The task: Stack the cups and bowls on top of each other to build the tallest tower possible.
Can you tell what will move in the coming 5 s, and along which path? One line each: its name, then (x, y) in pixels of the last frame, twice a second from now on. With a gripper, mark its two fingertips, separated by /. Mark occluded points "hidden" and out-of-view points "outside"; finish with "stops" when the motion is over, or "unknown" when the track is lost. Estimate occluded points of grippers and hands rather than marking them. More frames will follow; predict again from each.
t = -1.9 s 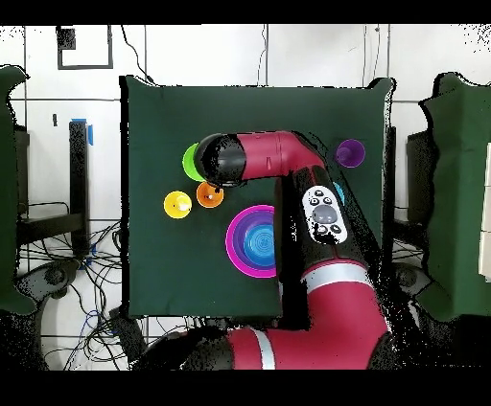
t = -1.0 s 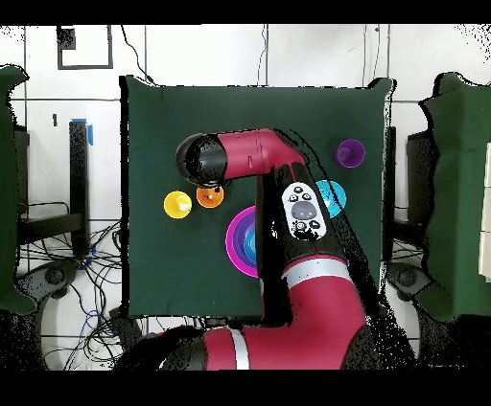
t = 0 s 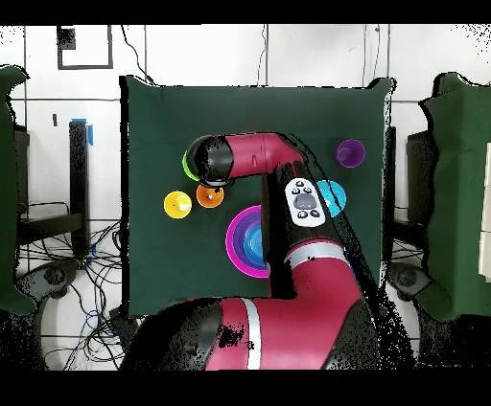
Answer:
green bowl: (201, 162) (201, 162) (201, 162) (201, 162) (201, 161) (201, 158) (201, 157) (202, 153) (202, 152) hidden hidden
gripper: (214, 159)/(228, 159) (213, 161)/(227, 162) (212, 161)/(226, 162) (211, 161)/(226, 162) (214, 161)/(224, 162) (219, 157)/(219, 157) (219, 157)/(219, 157) (218, 156)/(218, 156) (220, 148)/(220, 148) (221, 138)/(221, 138) (222, 136)/(222, 136)

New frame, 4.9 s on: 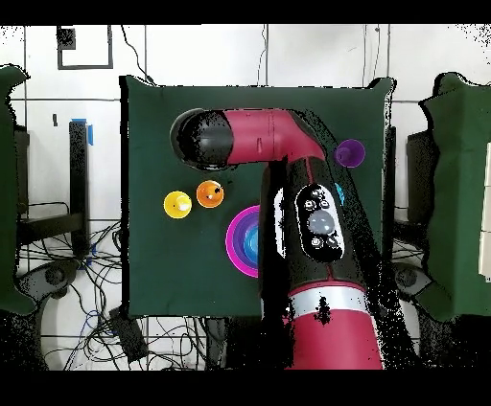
green bowl: hidden (212, 149) (224, 159) (230, 169) (218, 175) (225, 174) (250, 178) (257, 175) (263, 173) (267, 178) (274, 195)
gripper: (222, 137)/(222, 137) (239, 153)/(239, 153) (255, 164)/(255, 164) (247, 173)/(247, 173) (238, 177)/(238, 177) (249, 176)/(249, 176) (277, 182)/(277, 182) (286, 178)/(286, 178) (286, 174)/(286, 174) (292, 182)/(292, 182) (297, 199)/(297, 199)

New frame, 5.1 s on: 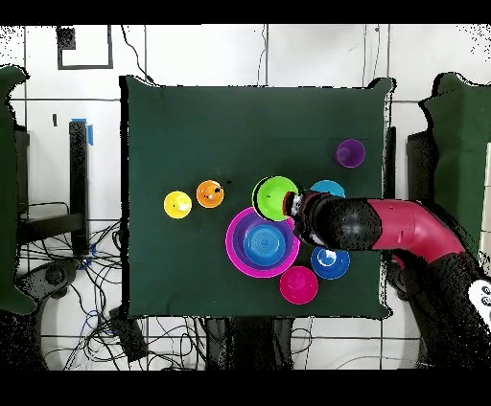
green bowl: (275, 198) (270, 207) (264, 213) (253, 217) (245, 214) (245, 214) (262, 220) (271, 227) (274, 235) (274, 241) (271, 241)
gripper: (297, 202)/(297, 202) (290, 209)/(290, 209) (283, 214)/(283, 214) (272, 216)/(272, 216) (265, 212)/(265, 212) (272, 213)/(272, 213) (289, 221)/(289, 221) (296, 230)/(296, 230) (296, 236)/(296, 236) (294, 236)/(294, 236) (287, 237)/(287, 237)

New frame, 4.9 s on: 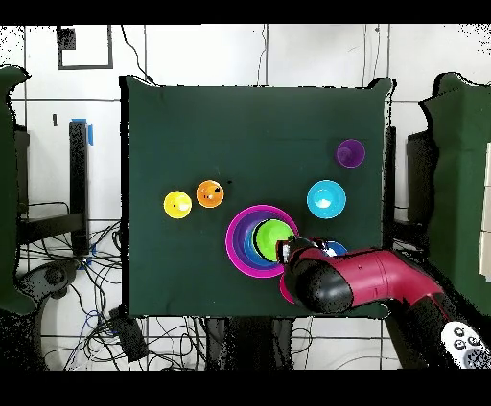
green bowl: (273, 241) (262, 242) (253, 247) (249, 251) (249, 253) (257, 254) (270, 247) (272, 243) (265, 241) (264, 241) (261, 242)
gripper: (293, 237)/(293, 237) (281, 238)/(281, 238) (270, 244)/(270, 244) (267, 247)/(267, 247) (265, 250)/(265, 250) (273, 251)/(273, 251) (291, 247)/(291, 247) (291, 241)/(291, 241) (282, 239)/(282, 239) (281, 238)/(281, 238) (273, 239)/(288, 238)

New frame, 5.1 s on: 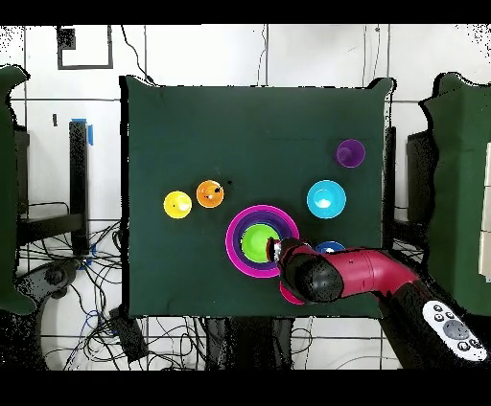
gripper: (273, 239)/(288, 238) (273, 239)/(287, 238) (273, 239)/(287, 238) (275, 237)/(289, 237) (286, 234)/(301, 234) (292, 232)/(307, 232) (295, 232)/(310, 233) (308, 236)/(323, 238) (321, 241)/(336, 243) (324, 243)/(339, 245) (329, 243)/(344, 245)

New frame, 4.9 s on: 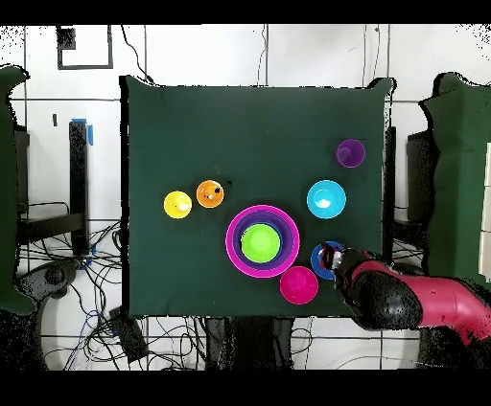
gripper: (327, 243)/(342, 245) (337, 249)/(352, 252) (342, 262)/(356, 265) (337, 273)/(352, 275) (332, 278)/(347, 279) (332, 278)/(347, 280) (327, 282)/(341, 282) (323, 285)/(337, 285) (321, 284)/(334, 284) (324, 280)/(337, 280) (327, 277)/(340, 278)

